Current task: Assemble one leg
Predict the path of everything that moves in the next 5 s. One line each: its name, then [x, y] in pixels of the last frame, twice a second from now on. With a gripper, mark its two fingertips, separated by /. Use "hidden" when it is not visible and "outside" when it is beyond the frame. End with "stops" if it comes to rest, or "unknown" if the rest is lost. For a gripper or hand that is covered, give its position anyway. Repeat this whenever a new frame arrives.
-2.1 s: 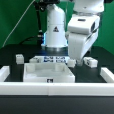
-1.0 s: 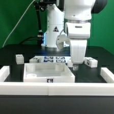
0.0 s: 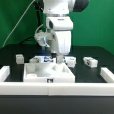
white square tabletop: [48, 73] [48, 73] [48, 73] [48, 73] [48, 73] [54, 74] [65, 74] [83, 76] [84, 77] stops
gripper: [58, 63]/[53, 58] [57, 64]/[53, 59] [49, 67]/[46, 61] [50, 69]/[49, 65] [49, 68]/[49, 67] [51, 68]/[51, 67] [69, 68]/[69, 68] [84, 71]/[83, 70] [85, 71]/[84, 71] [86, 74]/[83, 68] [86, 71]/[84, 65]

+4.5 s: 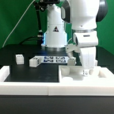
white table leg with markers: [91, 62] [91, 62] [91, 62] [91, 62] [91, 62] [91, 62] [91, 62] [91, 62] [91, 62] [91, 62] [92, 59]
gripper: [86, 74]/[83, 68] [86, 71]/[84, 65] [86, 63]/[85, 58] [83, 62]/[89, 58] [86, 61]/[99, 58] [89, 61]/[103, 58] [91, 61]/[105, 59] [90, 61]/[103, 58] [87, 64]/[100, 60] [88, 64]/[96, 61] [89, 63]/[95, 62]

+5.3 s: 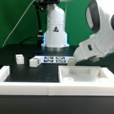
white table leg with markers: [92, 57] [96, 43] [95, 48] [92, 48] [89, 48] [91, 50] [101, 54] [102, 55] [103, 58] [104, 62] [106, 64]
gripper: [91, 57]/[97, 55] [93, 43]/[100, 41] [93, 48]/[99, 46] [91, 44]/[98, 42] [86, 43]/[94, 42] [84, 44]/[92, 43] [99, 50]/[107, 49] [98, 50]/[106, 49] [98, 54]/[107, 53] [100, 56]/[108, 55] [101, 59]/[110, 58]

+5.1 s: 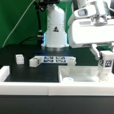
white square tabletop: [84, 77] [82, 76] [82, 76] [82, 76] [82, 76] [82, 76] [82, 76] [82, 76] [82, 76] [83, 76] [84, 77]
white table leg with markers: [106, 65] [105, 69] [105, 69] [106, 69] [106, 69] [106, 69] [106, 69] [106, 69] [106, 69] [105, 69] [105, 70]
gripper: [101, 59]/[110, 58] [100, 63]/[108, 63] [100, 64]/[110, 63] [96, 65]/[113, 63] [96, 56]/outside [98, 61]/outside [100, 62]/outside [95, 64]/[113, 59] [94, 65]/[113, 60] [99, 64]/[108, 61] [99, 63]/[109, 62]

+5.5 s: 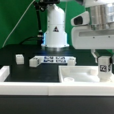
gripper: [100, 63]/[110, 63] [103, 63]/[111, 64] [99, 62]/outside [96, 64]/outside [96, 66]/outside [99, 67]/outside [103, 66]/[110, 64] [101, 66]/[111, 66] [102, 65]/[111, 66] [106, 65]/[112, 67] [105, 65]/outside

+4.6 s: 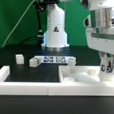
white table leg with markers: [107, 71] [107, 71] [107, 71] [107, 71] [106, 71] [104, 70] [105, 71] [106, 71] stops
gripper: [106, 65]/[112, 67] [103, 65]/outside [100, 65]/outside [94, 65]/outside [95, 66]/[113, 65] [99, 65]/[109, 65] [101, 65]/[110, 66] [104, 65]/[109, 67] [104, 65]/[108, 67] [100, 63]/outside [98, 64]/outside

